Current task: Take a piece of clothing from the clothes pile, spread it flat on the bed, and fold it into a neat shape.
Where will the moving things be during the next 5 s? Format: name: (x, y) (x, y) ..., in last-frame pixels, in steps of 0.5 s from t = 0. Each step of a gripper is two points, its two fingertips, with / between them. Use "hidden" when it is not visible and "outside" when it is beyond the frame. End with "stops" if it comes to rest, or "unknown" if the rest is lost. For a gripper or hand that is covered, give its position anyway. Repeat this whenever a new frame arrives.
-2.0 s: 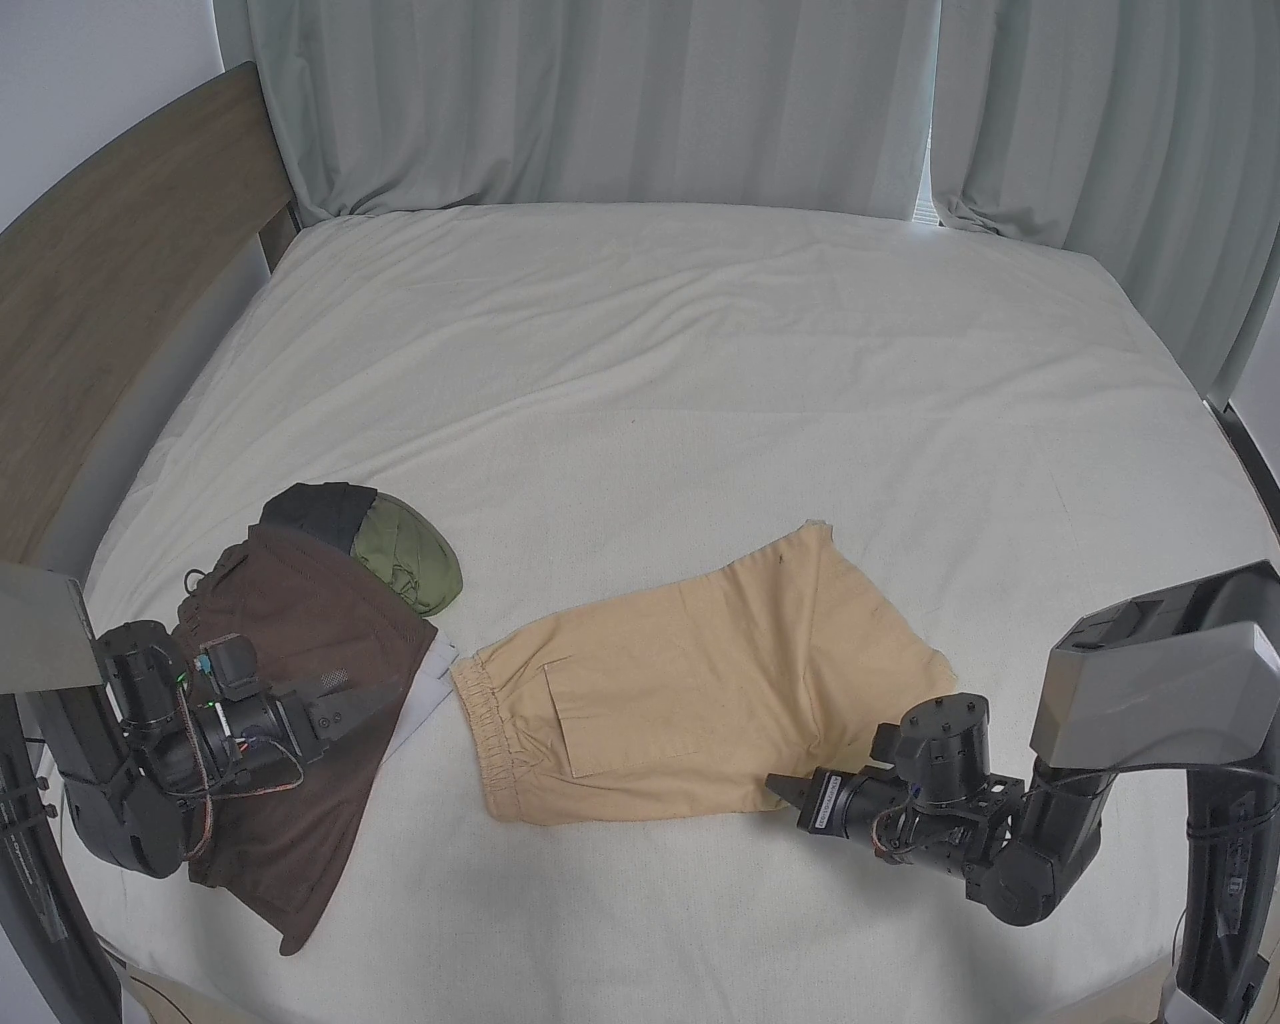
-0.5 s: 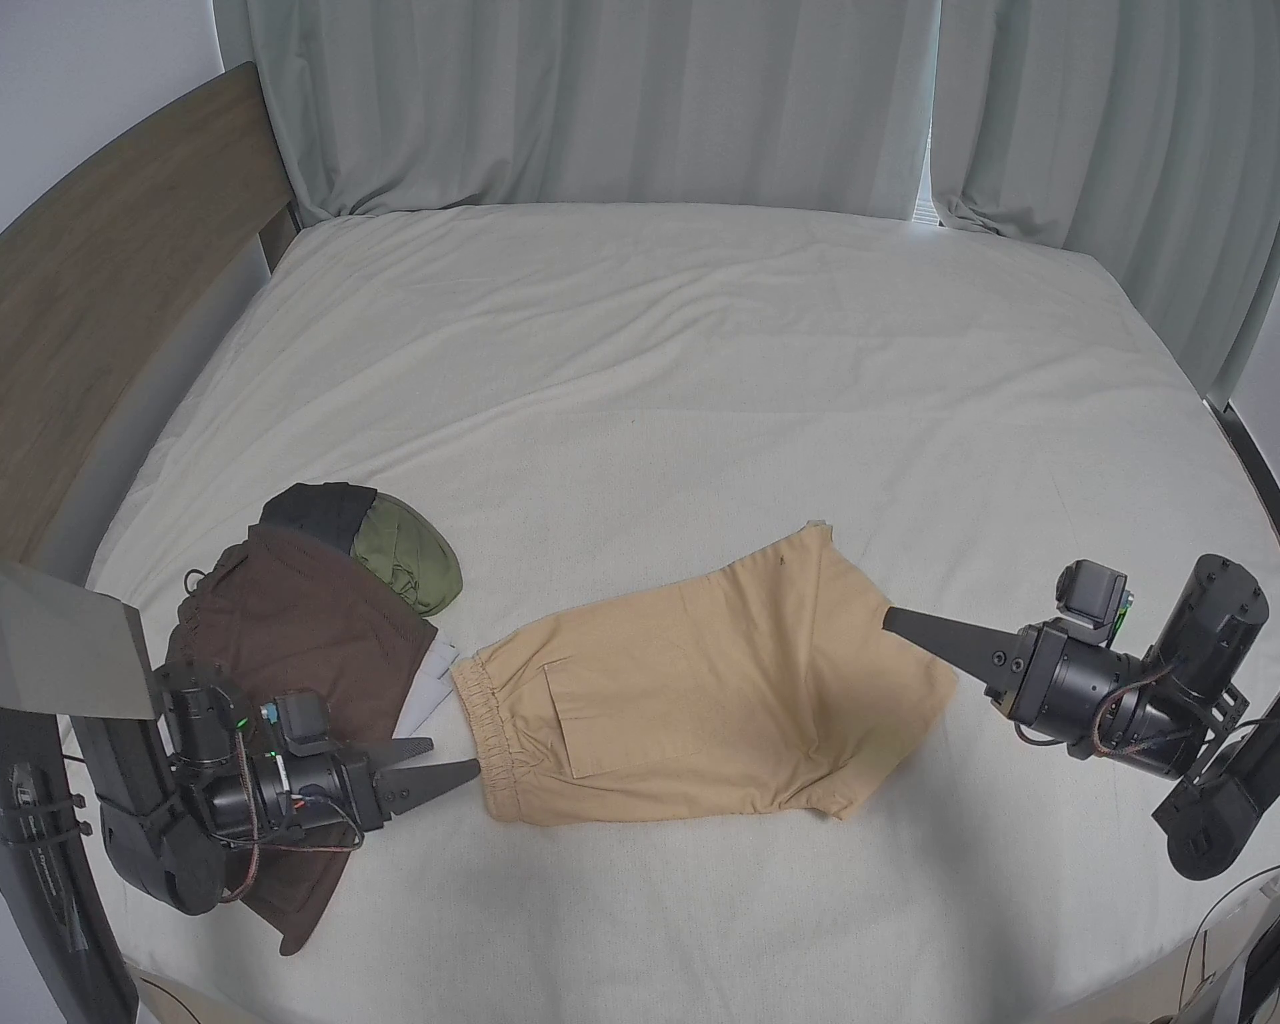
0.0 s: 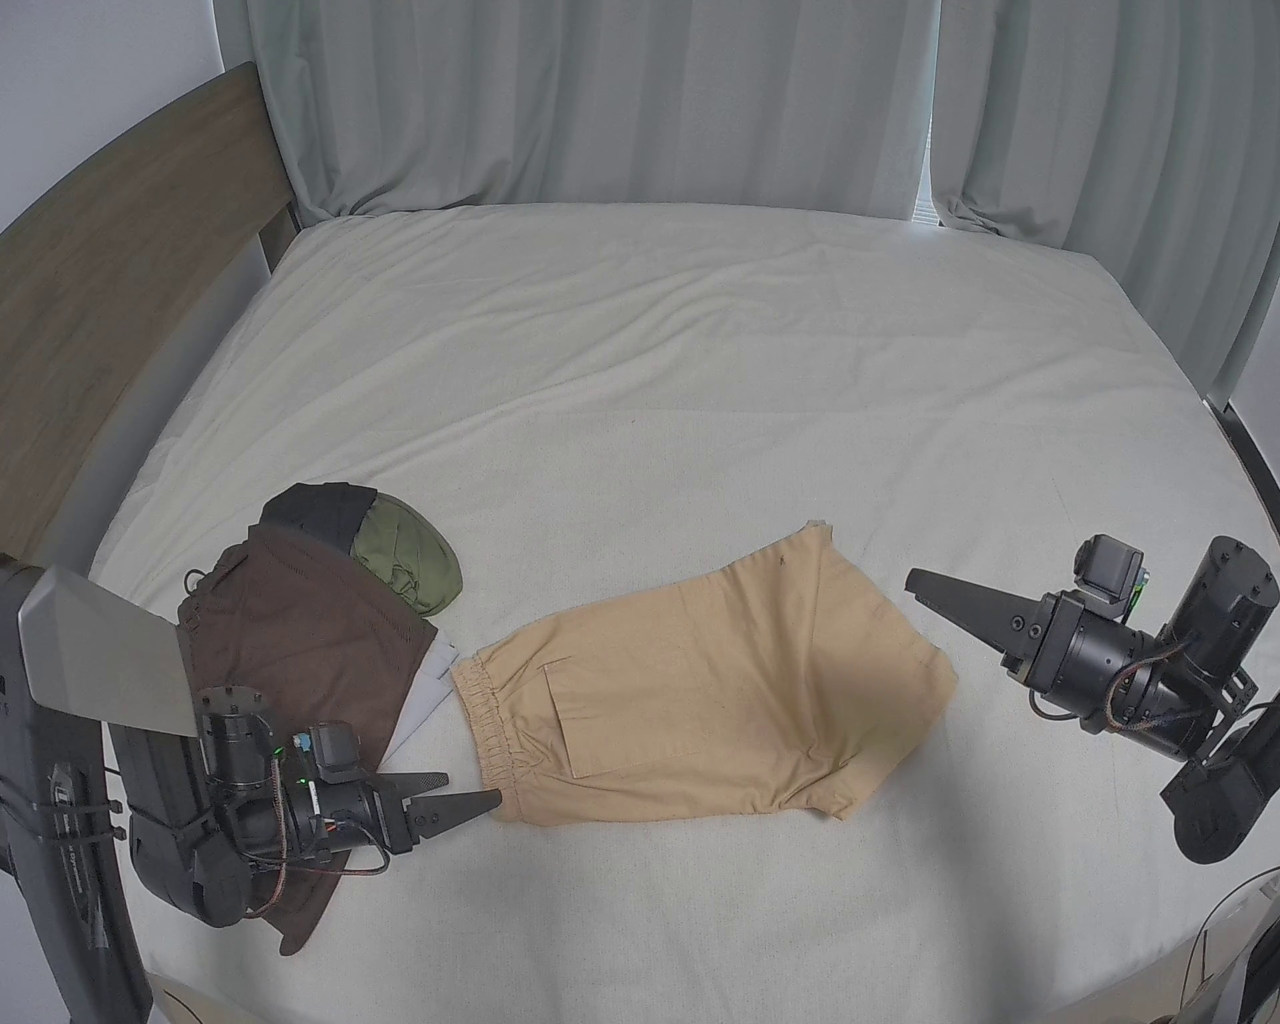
tan shorts: (716, 694) (716, 694) (716, 694) (715, 696) (705, 696) (684, 692) (636, 706) (623, 712) (610, 718) (623, 717) (659, 713)
robot's left gripper: (445, 774)/(495, 794) (471, 766)/(529, 775) (514, 754)/(570, 748) (520, 757)/(574, 751) (525, 748)/(533, 747) (487, 733)/(494, 733) (429, 740)/(437, 741) (391, 739)/(398, 740) (375, 733)/(381, 733) (447, 705)/(454, 707) (536, 681)/(544, 683)
robot's right gripper: (915, 573)/(924, 586) (923, 559)/(932, 574) (922, 559)/(930, 574) (921, 559)/(930, 575) (910, 577)/(922, 591) (868, 639)/(891, 643) (835, 685)/(867, 682) (826, 698)/(860, 695) stops

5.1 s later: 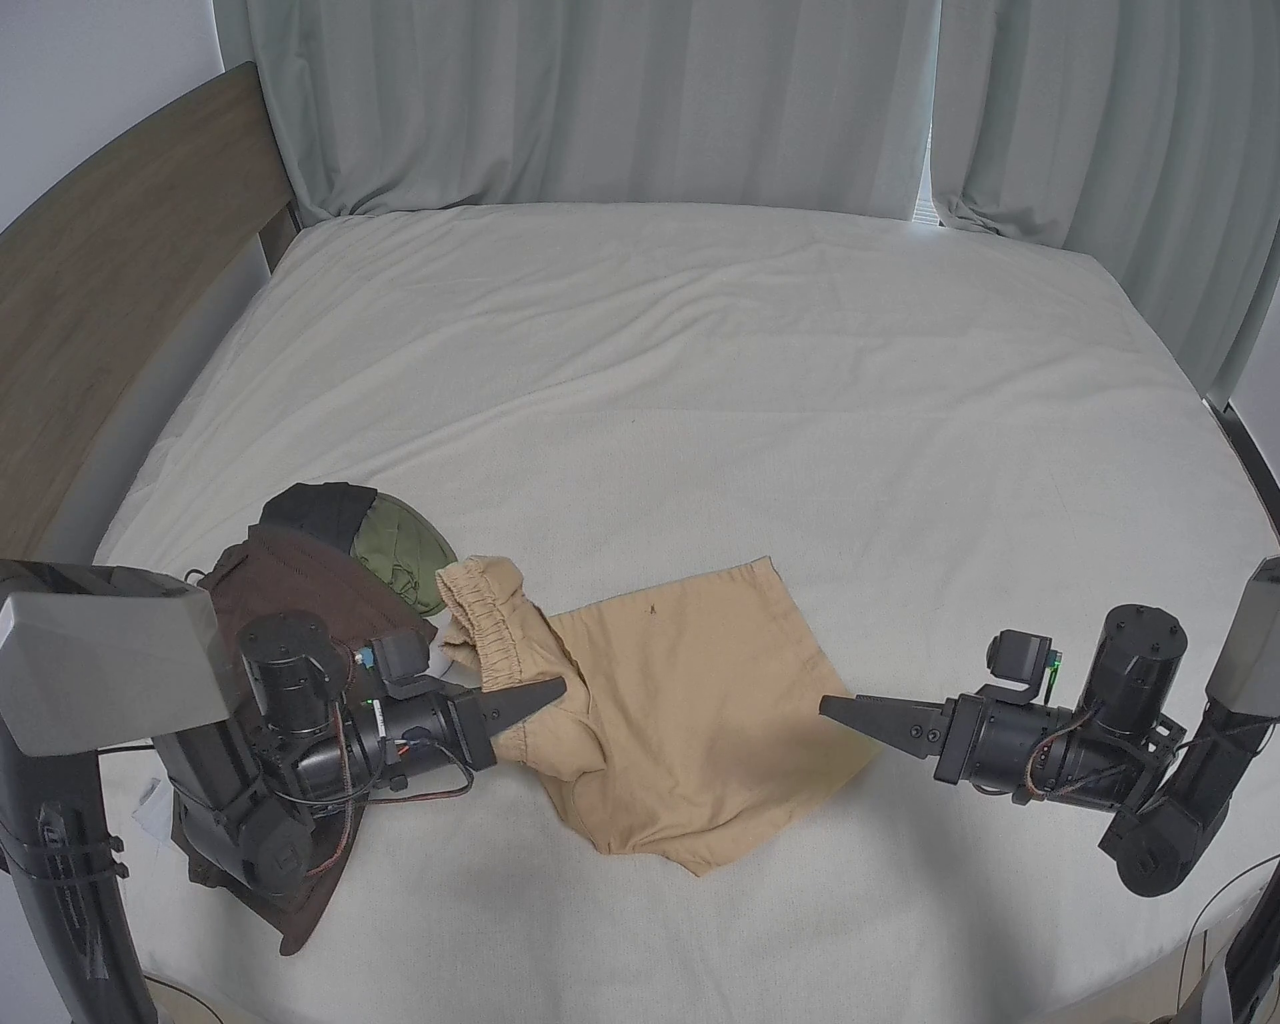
tan shorts: (666, 712) (682, 710) (694, 709) (701, 712) (705, 712) (712, 712) stops
robot's left gripper: (551, 681)/(558, 683) (605, 684)/(613, 686) (669, 678)/(678, 679) (707, 693)/(715, 694) (739, 707)/(748, 707) (708, 701)/(770, 701) (656, 688)/(719, 692) (560, 659)/(621, 673) (429, 632)/(482, 647) (374, 650)/(434, 691) (371, 680)/(431, 728)
robot's right gripper: (827, 698)/(860, 695) (836, 691)/(871, 688) (851, 697)/(892, 687) (860, 685)/(900, 678) (865, 674)/(905, 669) (863, 675)/(903, 669) (846, 701)/(888, 692) (841, 711)/(884, 702) (841, 712)/(884, 704) (840, 716)/(887, 712) (834, 731)/(884, 733)

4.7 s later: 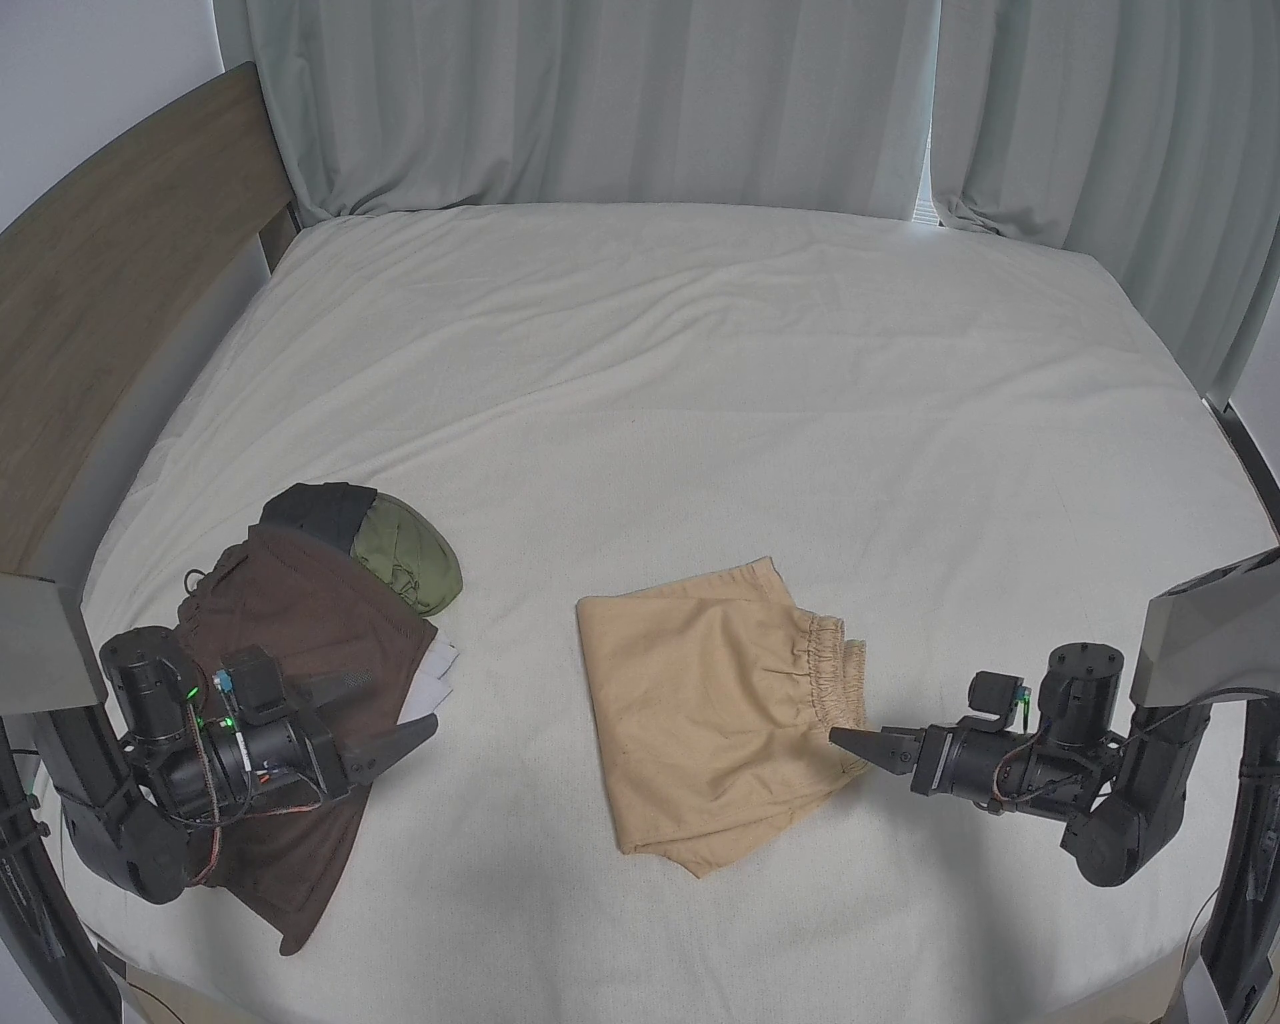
tan shorts: (716, 712) (716, 712) (716, 712) (716, 712) (716, 712) (714, 708) (708, 702) (700, 692) (704, 638) (724, 562) (707, 507)
robot's right gripper: (836, 727)/(886, 725) (828, 737)/(880, 740) (803, 738)/(855, 748) (793, 747)/(841, 756) (791, 749)/(839, 757) (812, 740)/(821, 741) (802, 722)/(812, 723) (785, 676)/(793, 678) (780, 591)/(787, 594) (775, 488)/(781, 493) (768, 384)/(773, 393)

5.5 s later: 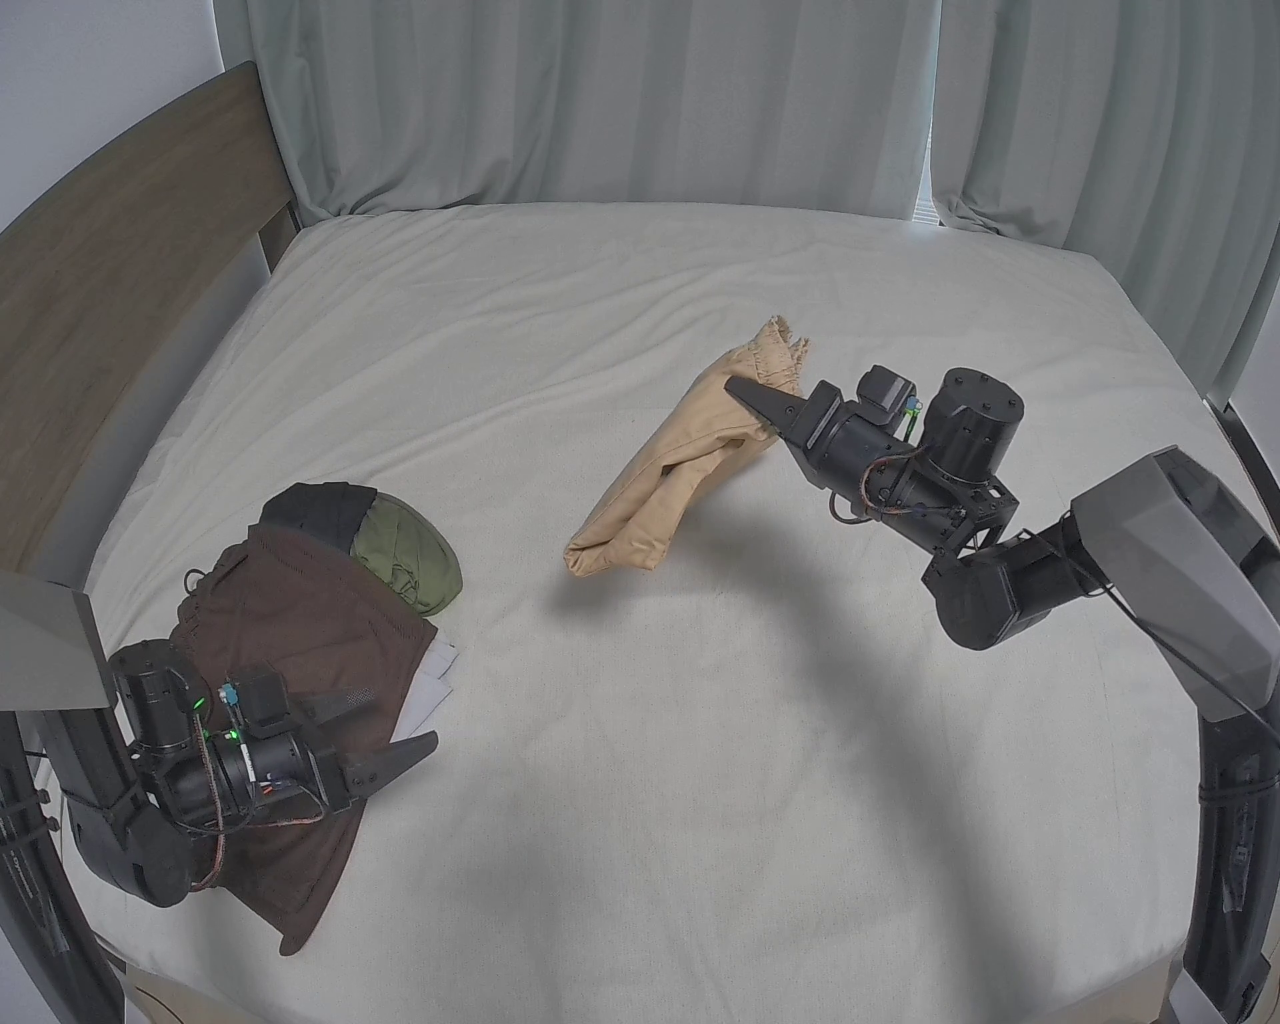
tan shorts: (690, 452) (687, 466) (683, 480) (682, 530) (702, 556) (708, 562) (712, 566) stops
robot's left gripper: (372, 689)/(431, 736) (374, 691)/(432, 738) (372, 691)/(430, 738) (373, 691)/(430, 737) (374, 693)/(431, 739) (374, 690)/(430, 737) (372, 686)/(428, 732) (371, 682)/(427, 729) (369, 681)/(426, 727) (374, 685)/(430, 732) (404, 668)/(457, 734)
robot's right gripper: (734, 379)/(740, 387) (720, 359)/(727, 367) (717, 364)/(722, 372) (738, 502)/(744, 508) (767, 557)/(773, 563) (775, 567)/(794, 586) (755, 630)/(799, 657) (714, 551)/(759, 582) (749, 501)/(787, 536) (766, 535)/(807, 564) (798, 511)/(851, 531)

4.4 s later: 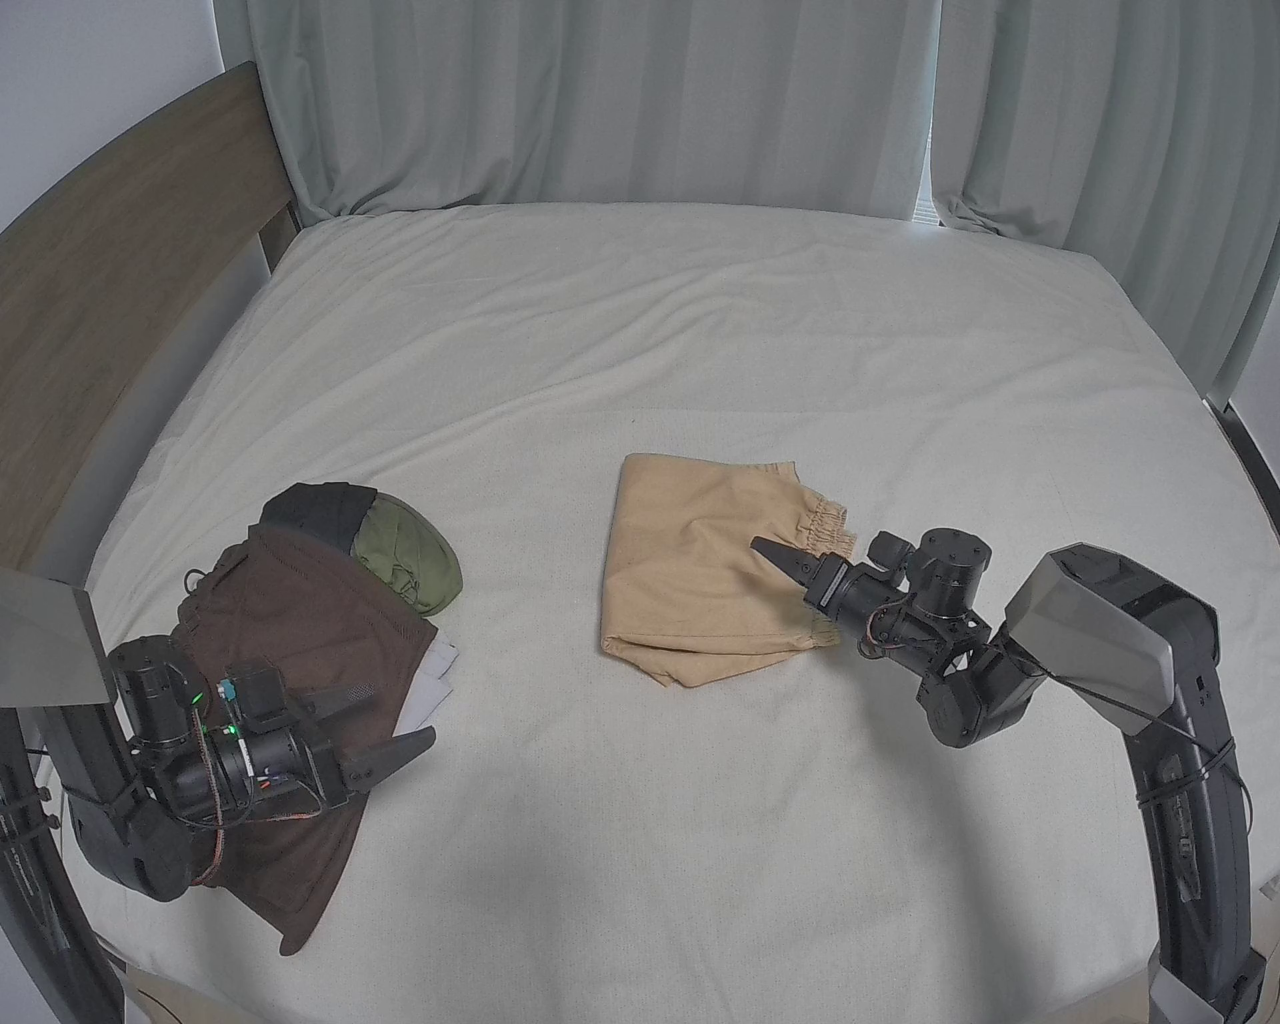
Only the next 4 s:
robot's left gripper: (373, 685)/(429, 732) (397, 673)/(451, 734) (451, 704)/(494, 816) (482, 791)/(485, 997) (381, 804)/outside (212, 735)/(228, 1000) (128, 854)/outside (91, 855)/(176, 980) (54, 852)/(144, 906)
robot's right gripper: (762, 540)/(803, 569) (790, 491)/(838, 518) (872, 645)/(937, 602) (1072, 582)/(1120, 528) (1278, 591)/outside (1203, 856)/(1256, 774) (1212, 850)/(1274, 799) stops

